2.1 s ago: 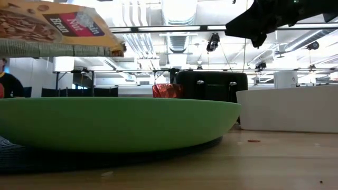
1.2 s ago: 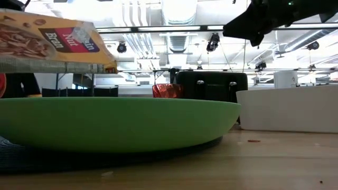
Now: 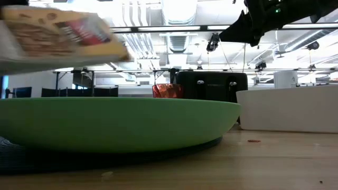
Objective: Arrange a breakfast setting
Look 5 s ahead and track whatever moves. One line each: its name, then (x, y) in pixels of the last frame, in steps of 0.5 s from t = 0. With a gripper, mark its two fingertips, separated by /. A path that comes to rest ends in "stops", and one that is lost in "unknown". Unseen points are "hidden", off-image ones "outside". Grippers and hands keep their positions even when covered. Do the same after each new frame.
Raisin Nut Bran cereal box: (50, 39) (81, 22) (87, 13) (93, 12) (98, 12) (98, 13) (99, 15) (104, 25) (107, 39) (107, 52) (103, 58)
robot's left gripper: outside (60, 21)/(60, 21) (67, 14)/(67, 14) (76, 27)/(76, 27) (77, 17)/(77, 17) (79, 18)/(79, 18) (79, 18)/(79, 18) (82, 36)/(82, 36) (82, 55)/(82, 55) (82, 72)/(82, 72) (82, 79)/(82, 77)
robot's right gripper: (218, 37)/(219, 40) (217, 32)/(218, 34) (208, 27)/(209, 30) (176, 20)/(178, 22) (152, 7)/(153, 11) (152, 7)/(153, 11) (169, 2)/(169, 2) (181, 12)/(180, 13) (179, 13)/(179, 19) stops

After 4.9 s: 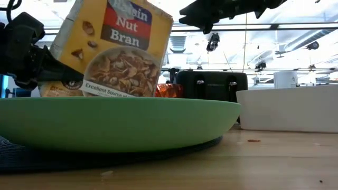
Raisin Nut Bran cereal box: (106, 58) (97, 58) (101, 51) (106, 44) (99, 29) (89, 10) (87, 7) (79, 5) (74, 3) (79, 11) (84, 20)
robot's left gripper: (82, 78)/(82, 77) (82, 83)/(83, 80) (85, 76)/(85, 76) (88, 45)/(88, 45) (86, 28)/(86, 28) outside outside outside outside outside (59, 3)/(59, 3)
robot's right gripper: (179, 13)/(179, 20) (179, 14)/(179, 21) (179, 16)/(179, 22) (179, 16)/(179, 23) (180, 17)/(179, 23) (180, 18)/(180, 24) (180, 19)/(180, 25) (180, 20)/(180, 26) (181, 22)/(180, 28) (182, 24)/(181, 29) (180, 21)/(180, 26)

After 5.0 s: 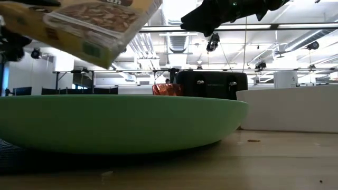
Raisin Nut Bran cereal box: (84, 20) (106, 9) (98, 27) (70, 42) (87, 27) (105, 12) (106, 12) (98, 12) (92, 15) (92, 18) (96, 18)
robot's left gripper: (59, 3)/(59, 3) outside outside (47, 3)/(47, 3) outside outside outside outside outside (77, 14)/(80, 8) (79, 24)/(86, 14)
robot's right gripper: (180, 21)/(180, 26) (180, 21)/(180, 26) (184, 27)/(183, 33) (184, 29)/(183, 34) (184, 28)/(183, 34) (166, 29)/(166, 36) (142, 18)/(143, 29) (137, 7)/(137, 12) (135, 3)/(135, 3) (135, 3)/(135, 3) (134, 1)/(134, 1)

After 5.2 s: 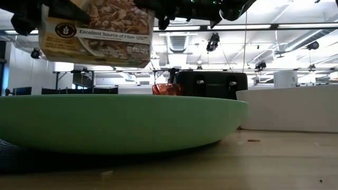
Raisin Nut Bran cereal box: (98, 18) (98, 20) (98, 16) (98, 11) (80, 23) (52, 46) (32, 53) (20, 53) (17, 51) (19, 49) (23, 46)
robot's left gripper: (83, 27)/(91, 20) (89, 27)/(89, 27) (92, 14)/(92, 14) outside (68, 2)/(68, 2) (14, 22)/(14, 22) outside outside outside outside outside
robot's right gripper: outside (134, 1)/(134, 1) (135, 2)/(135, 7) (144, 6)/(144, 17) (157, 12)/(157, 23) (177, 16)/(177, 25) (182, 16)/(181, 25) (184, 31)/(183, 39) (186, 42)/(185, 46) (192, 45)/(192, 49) (191, 43)/(191, 47)

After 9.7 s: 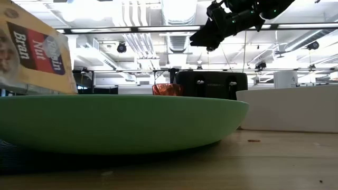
Raisin Nut Bran cereal box: (22, 51) (22, 51) (19, 52) (15, 52) (15, 53) (16, 52) (15, 53) (20, 52) (20, 51) (20, 52) (14, 51)

